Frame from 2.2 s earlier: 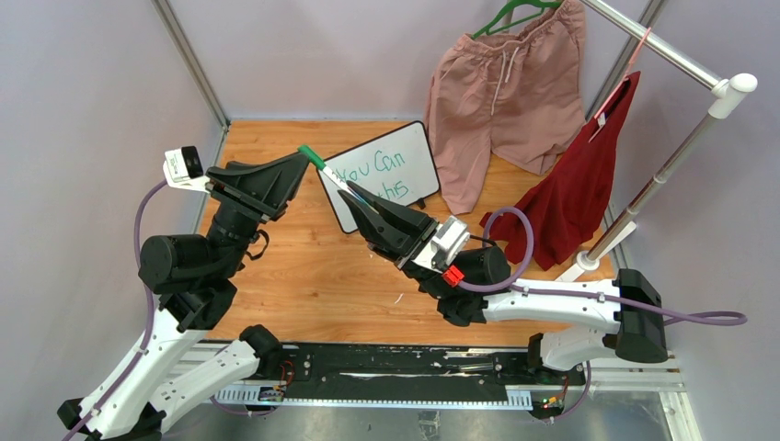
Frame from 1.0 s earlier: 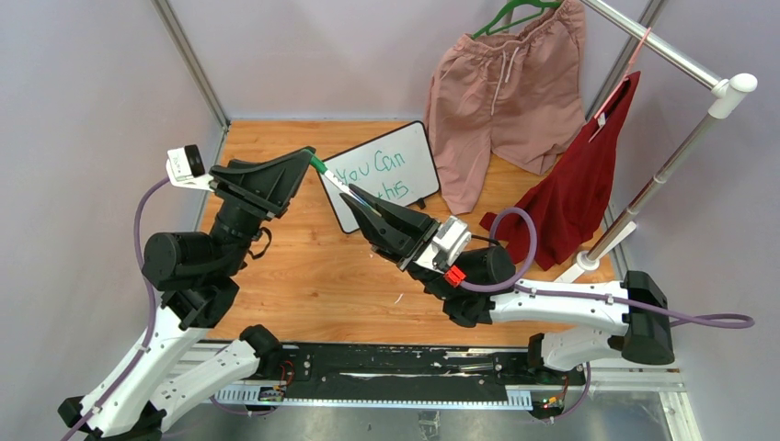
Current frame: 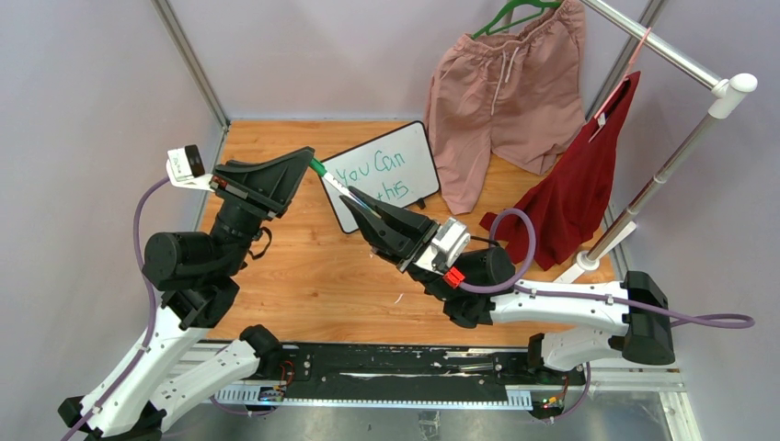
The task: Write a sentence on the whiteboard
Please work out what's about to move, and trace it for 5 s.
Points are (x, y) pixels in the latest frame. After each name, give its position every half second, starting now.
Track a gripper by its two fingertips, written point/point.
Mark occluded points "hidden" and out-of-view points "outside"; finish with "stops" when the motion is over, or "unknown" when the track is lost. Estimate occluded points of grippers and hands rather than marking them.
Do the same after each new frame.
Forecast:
robot's left gripper: (315, 148)/(313, 149) (318, 149)/(316, 150) (321, 149)/(319, 150) (321, 150)/(321, 150) (324, 148)/(323, 148) (321, 145)/(320, 145) (321, 145)/(319, 145) (317, 144)/(314, 145) (313, 143)/(311, 143) (341, 178)/(336, 180) (316, 175)/(312, 180)
robot's right gripper: (343, 193)/(346, 189) (344, 195)/(348, 190) (344, 195)/(348, 191) (344, 195)/(347, 191) (343, 192)/(346, 187) (338, 189)/(342, 185) (335, 186)/(339, 182) (329, 185)/(333, 181) (325, 183)/(329, 179) (328, 192)/(332, 187) (348, 202)/(352, 197)

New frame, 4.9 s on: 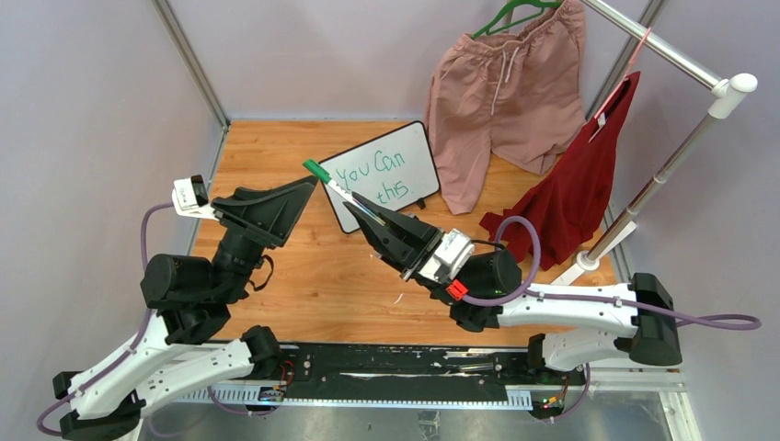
white marker with green cap: (345, 194) (345, 197) (344, 199) (344, 202) (342, 202) (343, 202) (339, 203) (332, 220) (334, 265) (335, 292) (339, 292)
robot's left gripper: (319, 176)/(314, 181) (320, 171)/(317, 176) (326, 174)/(325, 175) (331, 172)/(330, 172) (338, 179)/(336, 181) (339, 178)/(338, 179) (341, 179)/(341, 179) (314, 190)/(316, 190) (339, 257)/(342, 257) (333, 285)/(335, 285) (337, 277)/(342, 276)
robot's right gripper: (346, 201)/(349, 196) (345, 211)/(348, 207) (343, 213)/(346, 208) (345, 210)/(349, 205) (344, 210)/(347, 205) (343, 209)/(346, 204) (338, 226)/(357, 199) (381, 266)/(405, 220) (412, 280)/(443, 254) stops

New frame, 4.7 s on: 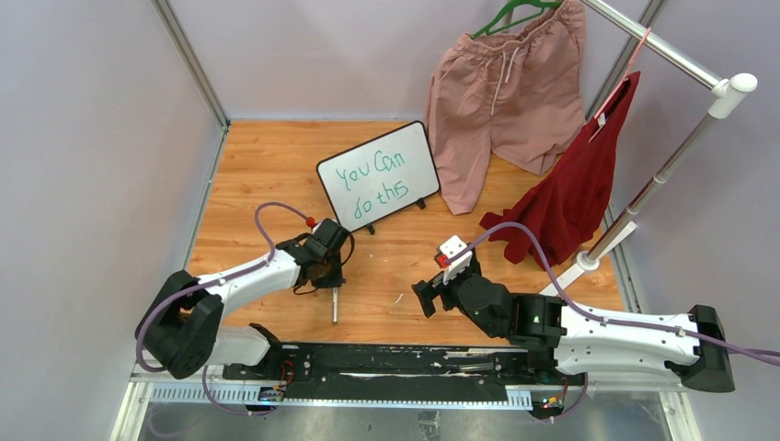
robot's left gripper: (335, 283)/(337, 283) (336, 275)/(346, 273) (333, 276)/(344, 274) (326, 278)/(339, 276) (319, 281)/(336, 279) (321, 284)/(339, 284) (323, 283)/(333, 283) (319, 278)/(337, 277) (294, 235)/(331, 227) (273, 222)/(309, 205) (266, 180)/(310, 174)
robot's right gripper: (413, 283)/(445, 259) (413, 284)/(444, 259) (413, 283)/(444, 257) (412, 280)/(443, 255) (412, 280)/(443, 255) (412, 280)/(443, 255) (412, 279)/(443, 254) (412, 279)/(443, 254) (401, 244)/(438, 228) (438, 173)/(476, 180) (470, 147)/(518, 150)

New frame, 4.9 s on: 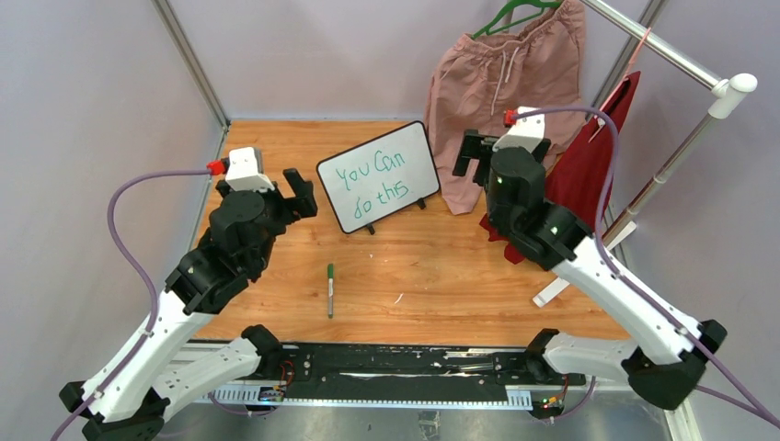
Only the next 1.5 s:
robot's left gripper: (267, 188)/(310, 180) (270, 157)/(317, 162) (254, 171)/(300, 174) (254, 176)/(299, 176)
robot's right gripper: (466, 145)/(512, 150) (510, 172)/(561, 172) (508, 180)/(559, 175) (483, 188)/(531, 177)

